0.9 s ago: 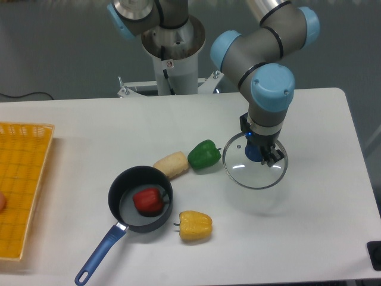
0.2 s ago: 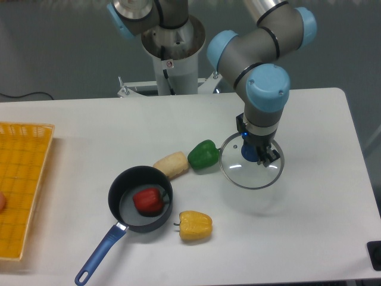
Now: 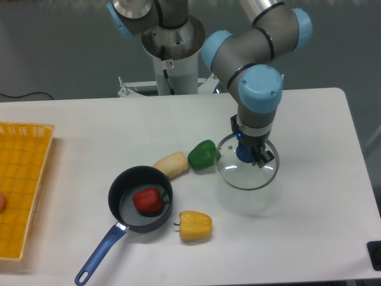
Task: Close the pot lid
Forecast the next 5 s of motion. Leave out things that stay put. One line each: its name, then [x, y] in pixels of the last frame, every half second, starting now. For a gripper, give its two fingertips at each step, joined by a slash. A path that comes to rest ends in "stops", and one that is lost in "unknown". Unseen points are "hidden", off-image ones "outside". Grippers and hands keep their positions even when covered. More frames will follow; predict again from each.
glass lid with blue knob: [246, 161] [224, 165] [195, 172] [175, 178] [156, 183] [148, 185] [146, 187] [144, 191] [141, 193] stops
gripper: [255, 161]/[244, 147] [233, 164]/[222, 149] [201, 171]/[191, 156] [180, 175]/[171, 160] [161, 183]/[151, 168] [152, 187]/[142, 172] [153, 188]/[143, 173] [150, 193]/[140, 179] [146, 195]/[136, 180] stops

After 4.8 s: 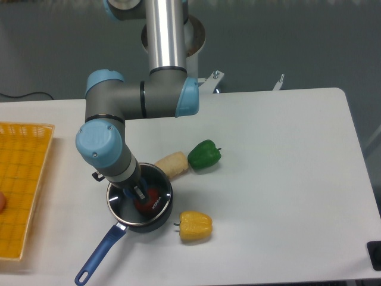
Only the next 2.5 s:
gripper: [143, 195]/[133, 181] [143, 196]/[133, 182] [144, 197]/[132, 182] [146, 200]/[127, 175] [144, 186]/[126, 161] [184, 175]/[165, 149]

